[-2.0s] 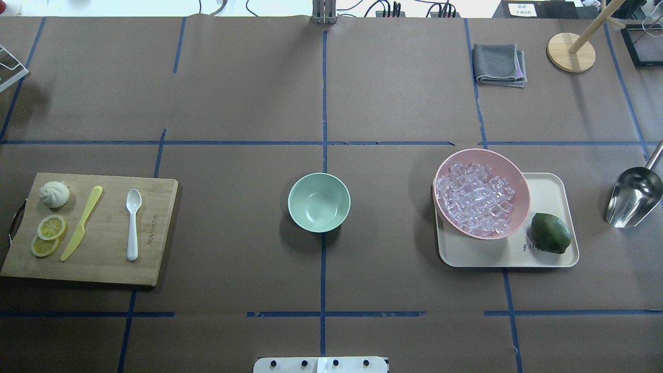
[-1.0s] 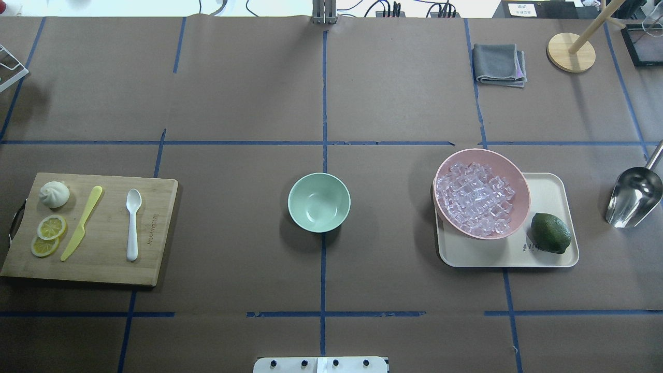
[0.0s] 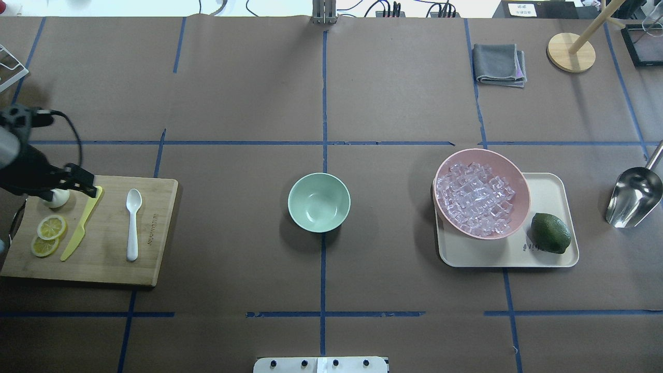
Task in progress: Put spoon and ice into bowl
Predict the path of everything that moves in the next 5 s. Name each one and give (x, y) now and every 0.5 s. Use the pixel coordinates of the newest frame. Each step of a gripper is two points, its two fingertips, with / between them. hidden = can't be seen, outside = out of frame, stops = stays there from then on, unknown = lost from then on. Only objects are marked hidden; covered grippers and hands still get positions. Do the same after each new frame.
white plastic spoon: (133, 223) (133, 223) (136, 222) (139, 220) (142, 219) (206, 212) (285, 218) (320, 218) stops
robot's left gripper: (51, 198)/(92, 195) (109, 217)/(149, 212) (114, 221)/(151, 217) (130, 221)/(143, 220) (138, 219)/(144, 218) (204, 208)/(210, 207) (290, 214)/(296, 212) (314, 214)/(321, 213) (301, 214)/(333, 208) (264, 197)/(301, 189) (193, 195)/(229, 193)
robot's right gripper: outside outside outside outside outside outside outside outside outside outside (551, 154)/(590, 157)

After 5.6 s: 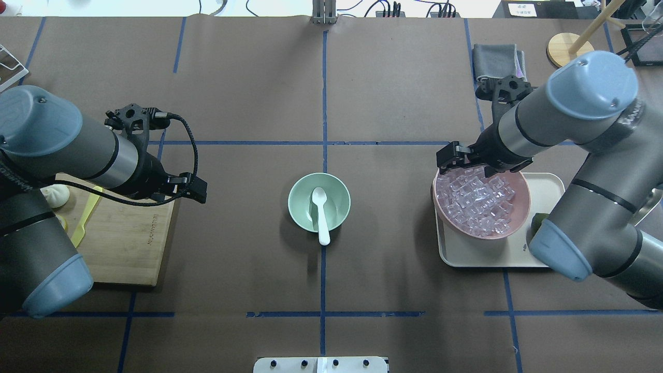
clear ice cube: (464, 191) (464, 191) (464, 191) (464, 191) (465, 190) (467, 188) (425, 185) (340, 196) (321, 196) stops
robot's right gripper: (444, 170)/(486, 173) (454, 183)/(495, 184) (453, 194)/(493, 194) (459, 196)/(486, 195) (461, 195)/(485, 194) (468, 192)/(479, 192) (418, 184)/(429, 186) (341, 195)/(352, 198) (322, 194)/(332, 197) (310, 186)/(334, 193) (386, 157)/(426, 171)

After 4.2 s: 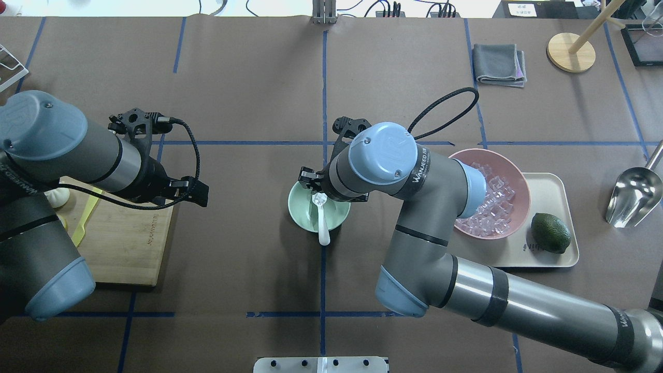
robot's left gripper: (166, 201)/(204, 202) (166, 201)/(205, 201) (135, 195)/(171, 201) (49, 173)/(85, 185) outside outside outside outside outside outside outside
robot's right gripper: (317, 191)/(330, 195) (314, 176)/(350, 188) (448, 151)/(488, 162) (598, 160)/(638, 157) outside outside outside outside outside outside outside

